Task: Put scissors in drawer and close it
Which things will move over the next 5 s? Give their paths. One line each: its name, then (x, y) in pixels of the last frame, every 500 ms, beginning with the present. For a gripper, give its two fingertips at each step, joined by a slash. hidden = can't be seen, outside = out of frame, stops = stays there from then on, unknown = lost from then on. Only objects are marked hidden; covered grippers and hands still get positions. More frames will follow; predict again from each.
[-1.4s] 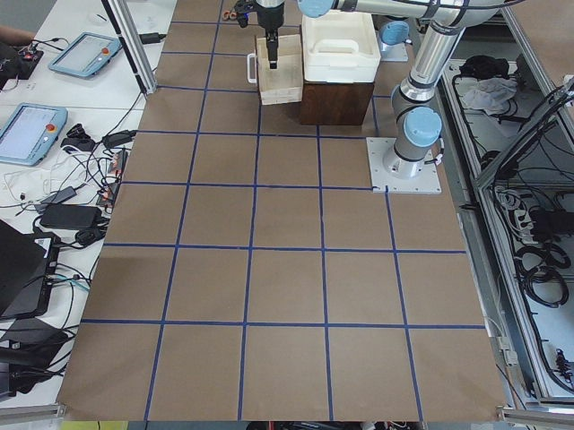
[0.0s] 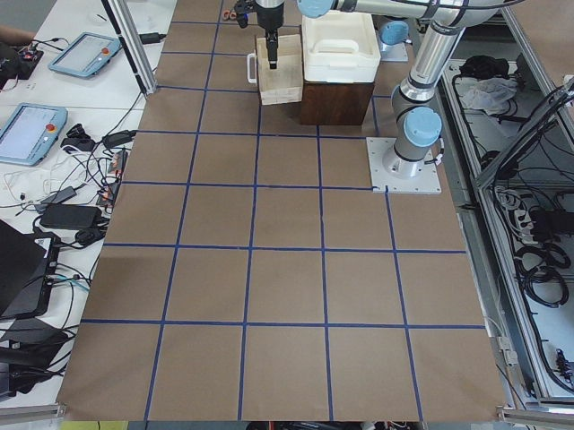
robot's right gripper: outside outside outside outside outside outside outside (246, 4)/(231, 1) (242, 7)/(228, 4) stops

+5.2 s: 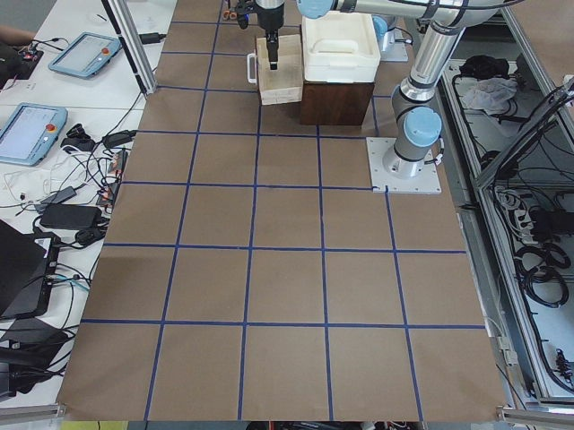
orange-handled scissors: (229, 13) (231, 11) (233, 8) (234, 6) hidden hidden hidden (264, 45) (276, 55) (278, 64) (280, 73)
robot's right gripper: (240, 8)/(229, 6) (238, 7)/(232, 6) (238, 3)/(234, 2) outside outside (254, 9)/(249, 9) (262, 27)/(256, 28) (266, 40)/(260, 40) (275, 49)/(270, 51) (280, 55)/(274, 56) (283, 57)/(273, 59)

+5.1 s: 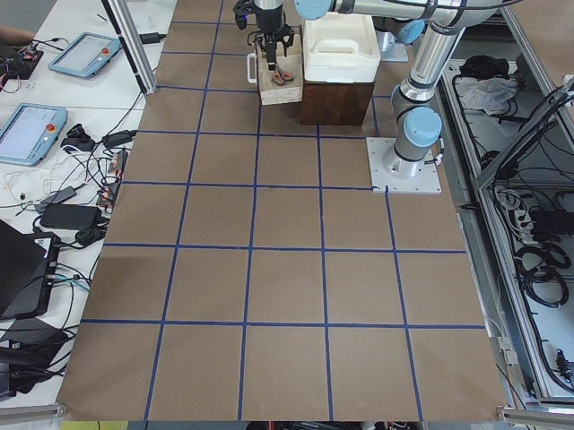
robot's left gripper: (272, 71)/(271, 53) (271, 72)/(270, 53) (268, 72)/(268, 54) (266, 72)/(265, 54) (256, 76)/(257, 57) (243, 72)/(245, 54) (234, 67)/(237, 51) (234, 71)/(238, 55) (230, 72)/(235, 56) (231, 75)/(237, 60) (235, 78)/(240, 63)
robot's right gripper: (284, 57)/(272, 59) (283, 47)/(262, 49) (282, 17)/(259, 11) outside outside outside outside stops

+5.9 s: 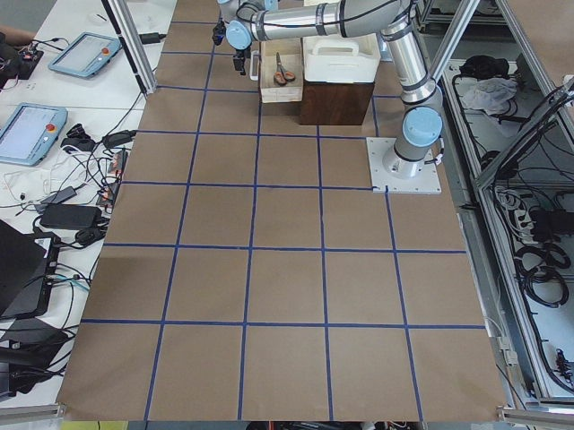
orange-handled scissors: (283, 73) (285, 72) (288, 71) (291, 71) (293, 71) (294, 71) (296, 71) hidden hidden hidden hidden
wooden drawer with white handle: (282, 68) (284, 68) (288, 67) (291, 67) (293, 67) (295, 67) (298, 67) (302, 67) (306, 67) (311, 67) (315, 67)
robot's left gripper: (244, 75)/(249, 59) (247, 74)/(252, 58) (250, 72)/(255, 57) (255, 71)/(260, 56) (260, 71)/(265, 55) (265, 70)/(269, 54) (269, 70)/(273, 54) (274, 70)/(278, 54) (278, 72)/(282, 56) (284, 73)/(288, 57) (289, 70)/(293, 54)

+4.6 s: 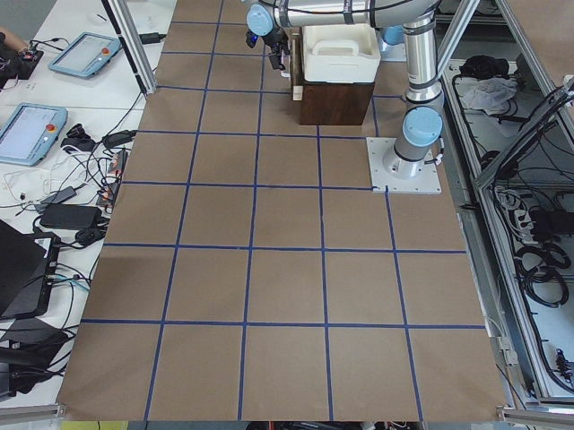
robot's left gripper: (285, 72)/(289, 57) (290, 70)/(294, 55) (294, 71)/(298, 55) (298, 71)/(301, 55) (296, 68)/(299, 52) (284, 58)/(287, 41) (280, 63)/(281, 46) (279, 71)/(281, 53) (270, 71)/(272, 54) (266, 72)/(268, 55) (267, 73)/(268, 56)

